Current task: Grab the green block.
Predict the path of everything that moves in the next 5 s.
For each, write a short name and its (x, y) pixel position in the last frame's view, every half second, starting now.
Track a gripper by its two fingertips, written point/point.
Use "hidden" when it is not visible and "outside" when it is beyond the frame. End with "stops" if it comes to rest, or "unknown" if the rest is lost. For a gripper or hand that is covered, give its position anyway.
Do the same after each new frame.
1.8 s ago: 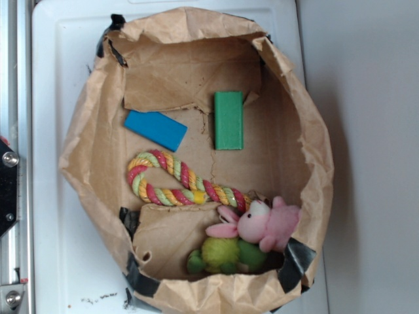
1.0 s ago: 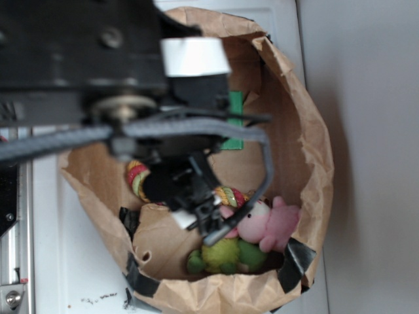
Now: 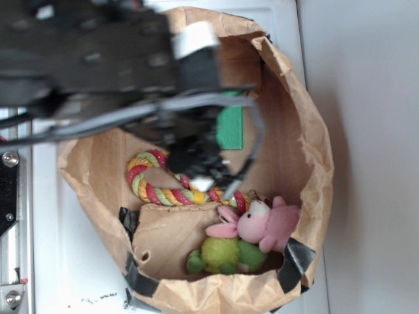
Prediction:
robot gripper: (164, 131)/(196, 178) (146, 130)/(179, 170) (143, 130)/(175, 169) (153, 127)/(187, 167) (191, 117)/(233, 156) (215, 106)/(264, 142) (208, 104)/(260, 137) (182, 108)/(234, 137) (174, 110)/(227, 135) (181, 104)/(235, 125) (189, 103)/(242, 120)

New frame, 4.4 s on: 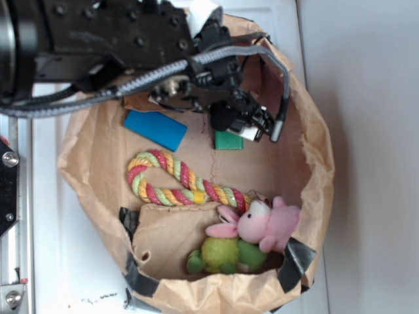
robot gripper: (179, 105)/(233, 126) (187, 104)/(241, 121) (195, 114)/(249, 130) (204, 115)/(257, 128) (213, 116)/(265, 126) (210, 120)/(262, 131) (204, 123)/(256, 139) (200, 128)/(251, 149) (203, 125)/(255, 146) (206, 121)/(258, 136) (206, 120)/(254, 133)

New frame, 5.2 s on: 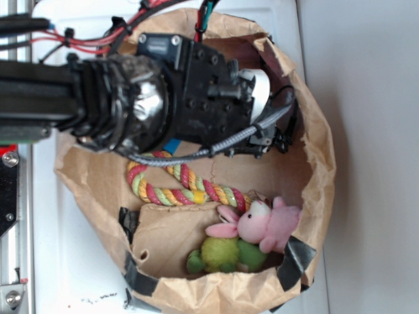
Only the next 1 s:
robot gripper: (206, 120)/(252, 133) (215, 123)/(244, 134) (211, 126)/(236, 146)

